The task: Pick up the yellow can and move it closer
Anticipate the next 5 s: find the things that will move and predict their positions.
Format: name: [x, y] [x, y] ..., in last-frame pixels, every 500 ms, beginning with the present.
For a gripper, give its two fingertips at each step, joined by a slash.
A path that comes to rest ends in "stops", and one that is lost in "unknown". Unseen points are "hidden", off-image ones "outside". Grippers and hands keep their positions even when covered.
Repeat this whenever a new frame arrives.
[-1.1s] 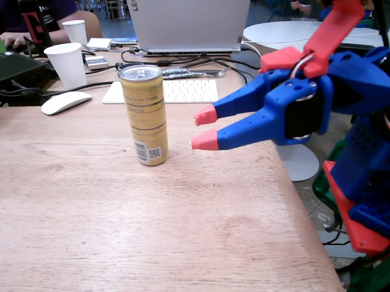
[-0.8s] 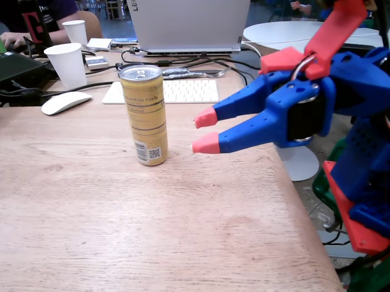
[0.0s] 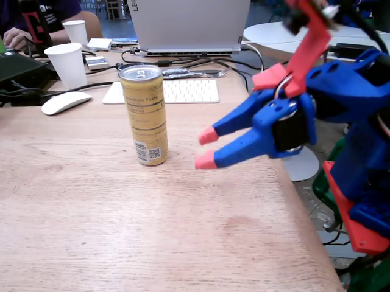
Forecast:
yellow can: [146, 116] [146, 116] [146, 116] [146, 116] [146, 116] [146, 116] [146, 116] [142, 114] [138, 112] [137, 111] [134, 113]
gripper: [196, 149]/[198, 146] [183, 103]/[187, 102] [183, 105]/[186, 105] [182, 107]/[191, 105] [177, 116]/[199, 108] [165, 99]/[191, 94] [142, 92]/[169, 89] [123, 97]/[151, 92] [116, 101]/[133, 98] [115, 101]/[127, 99] [112, 103]/[123, 100]

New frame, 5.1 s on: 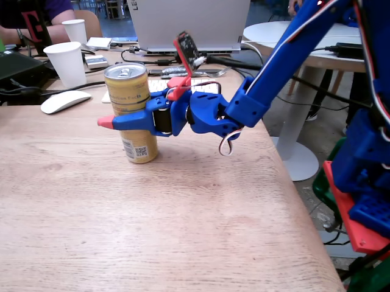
yellow can: [133, 113] [170, 120] [193, 124] [216, 129] [225, 151] stops
gripper: [109, 102]/[120, 99] [133, 113]/[139, 107] [157, 115]/[160, 109] [188, 130]/[190, 122] [199, 149]/[201, 139] stops

